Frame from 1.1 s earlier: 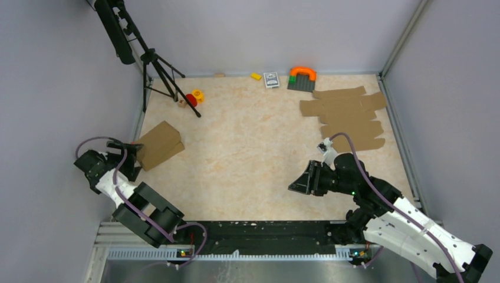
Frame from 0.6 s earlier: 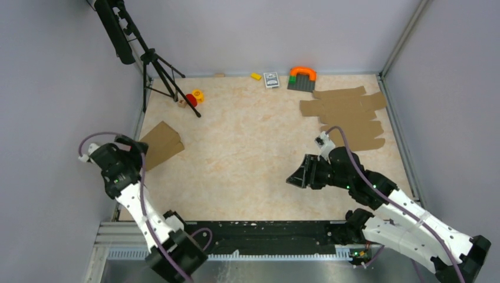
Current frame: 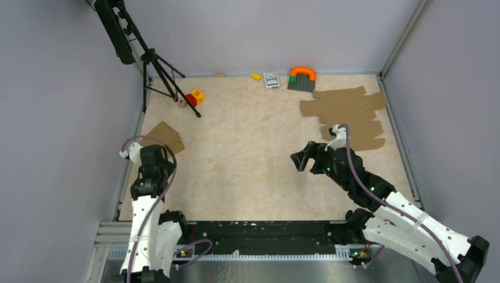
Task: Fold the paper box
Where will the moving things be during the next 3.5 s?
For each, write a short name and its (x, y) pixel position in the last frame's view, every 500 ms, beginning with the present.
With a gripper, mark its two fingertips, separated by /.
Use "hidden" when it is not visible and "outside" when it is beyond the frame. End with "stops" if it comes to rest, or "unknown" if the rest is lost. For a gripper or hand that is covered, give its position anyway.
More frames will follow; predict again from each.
folded brown cardboard box: (158, 145) (158, 145) (158, 144) (158, 144) (154, 144) (151, 140) stops
robot's left gripper: (167, 166)/(169, 164) (155, 166)/(155, 166) (145, 160)/(145, 160) (153, 169)/(166, 152) (163, 158)/(181, 147) (164, 141)/(183, 134) (167, 136)/(187, 131) (171, 135)/(191, 133)
robot's right gripper: (292, 154)/(311, 154) (298, 153)/(317, 153) (301, 155)/(320, 156) (299, 152)/(319, 148) (322, 140)/(344, 142) (340, 141)/(361, 145) (337, 137)/(358, 139) (336, 136)/(359, 138)

